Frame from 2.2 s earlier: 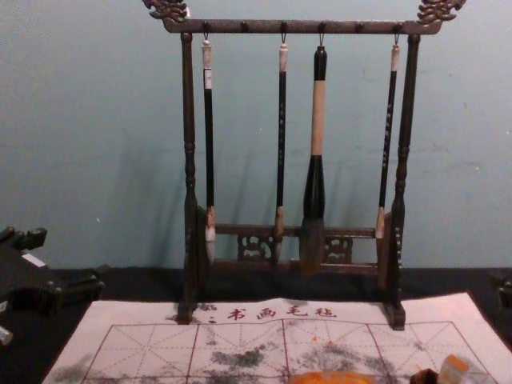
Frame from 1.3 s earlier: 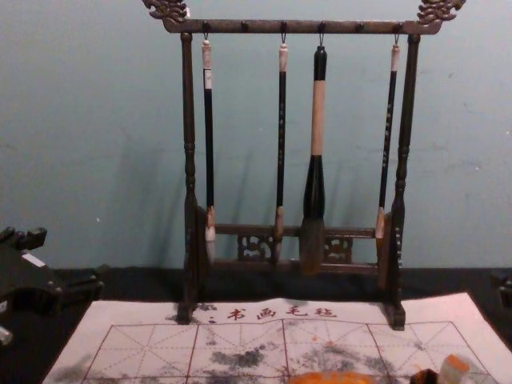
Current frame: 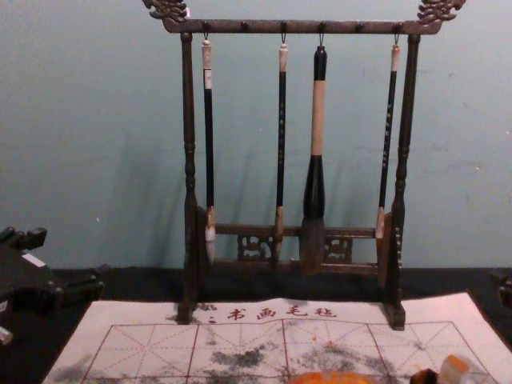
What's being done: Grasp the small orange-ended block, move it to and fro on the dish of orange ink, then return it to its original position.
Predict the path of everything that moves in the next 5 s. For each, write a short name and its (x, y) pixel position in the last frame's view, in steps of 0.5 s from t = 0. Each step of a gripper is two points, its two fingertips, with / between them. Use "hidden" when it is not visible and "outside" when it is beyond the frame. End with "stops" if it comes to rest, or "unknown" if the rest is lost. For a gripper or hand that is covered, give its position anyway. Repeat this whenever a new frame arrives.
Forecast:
small orange-ended block: (451, 376) (451, 376) (451, 376) (451, 376) (451, 376) (451, 376) (451, 376) (451, 376) (452, 376) (453, 370) (453, 358)
robot's right gripper: (498, 276)/outside (499, 269)/outside (479, 268)/outside (443, 349)/(492, 304) (429, 381)/(477, 338) outside/(473, 346) outside/(472, 345) (426, 382)/(468, 348) (439, 373)/(457, 357) (450, 368)/(455, 364) (450, 368)/(455, 364)

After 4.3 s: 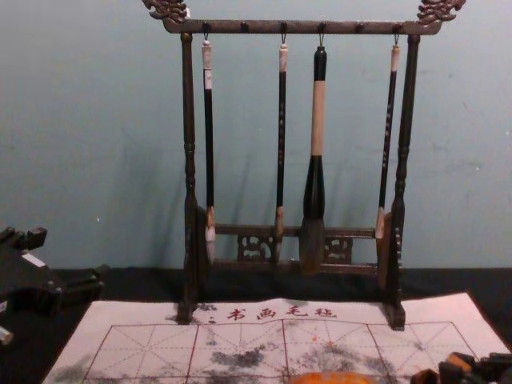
small orange-ended block: (453, 375) (453, 363) (453, 350) (453, 338) (415, 310) (380, 338) (353, 363) (336, 370) (333, 364) (347, 359) (368, 364)
robot's right gripper: (448, 369)/(455, 363) (450, 368)/(455, 364) (453, 355)/(458, 351) (457, 315)/(463, 312) (423, 277)/(428, 274) (377, 317)/(382, 312) (350, 351)/(354, 345) (330, 365)/(334, 359) (326, 349)/(331, 343) (344, 334)/(348, 329) (369, 340)/(373, 335)

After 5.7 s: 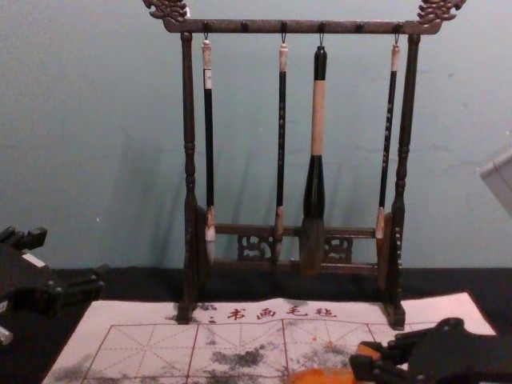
small orange-ended block: (364, 371) (345, 371) (333, 370) (347, 369) (361, 368) (368, 368) (346, 370) (337, 367) (337, 360) (358, 357) (369, 362)
robot's right gripper: (359, 360)/(363, 354) (336, 361)/(340, 355) (327, 358)/(331, 352) (340, 337)/(344, 332) (365, 338)/(369, 333) (367, 352)/(371, 347) (344, 359)/(348, 353) (325, 356)/(329, 350) (329, 340)/(333, 335) (353, 337)/(357, 332) (368, 344)/(372, 339)

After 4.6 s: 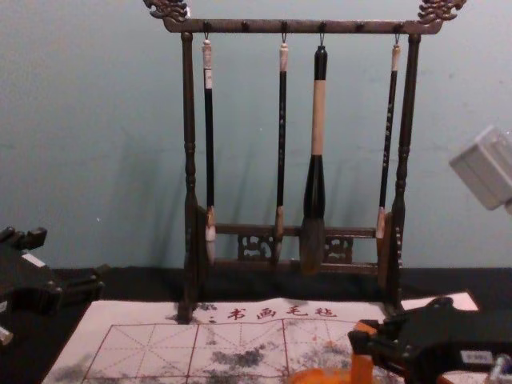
small orange-ended block: (363, 357) (370, 363) (359, 369) (340, 369) (333, 367) (330, 366) (347, 358) (370, 365) (359, 370) (362, 358) (373, 335)
robot's right gripper: (358, 337)/(362, 332) (367, 347)/(371, 342) (354, 356)/(358, 350) (335, 354)/(339, 349) (323, 359)/(327, 353) (325, 349)/(329, 343) (343, 339)/(347, 334) (365, 346)/(369, 341) (359, 361)/(363, 356) (341, 356)/(346, 350) (360, 320)/(364, 315)

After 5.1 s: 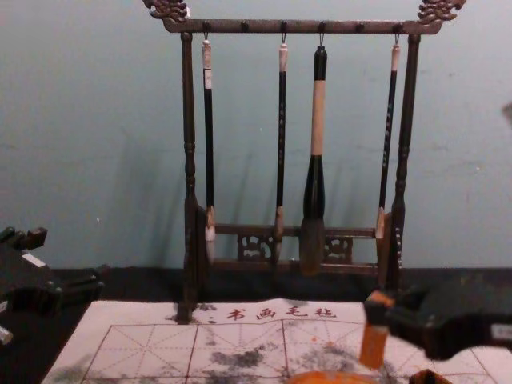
small orange-ended block: (375, 330) (432, 320) (444, 330) (445, 346) (444, 359) (439, 367) (439, 371) (440, 374) (442, 375) (445, 376) (446, 377)
robot's right gripper: (372, 308)/(377, 303) (433, 286)/(438, 281) (460, 316)/(464, 311) (452, 329)/(457, 324) (440, 341)/(444, 336) (435, 354)/(439, 349) (434, 363)/(438, 358) (434, 367)/(438, 362) (435, 368)/(439, 363) (432, 371)/(440, 361) (419, 382)/(445, 351)

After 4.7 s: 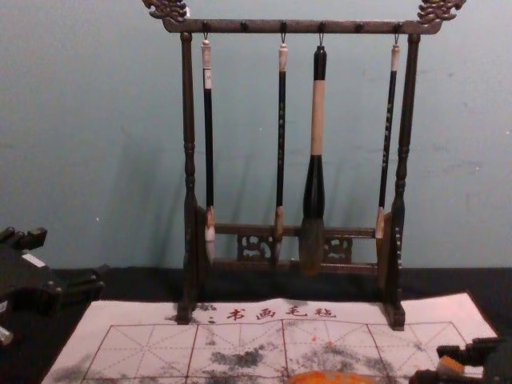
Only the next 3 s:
robot's right gripper: (426, 377)/(442, 358) outside/(449, 346) (411, 370)/(452, 323) (473, 280)/outside (510, 345)/outside (509, 342)/outside (508, 341)/outside

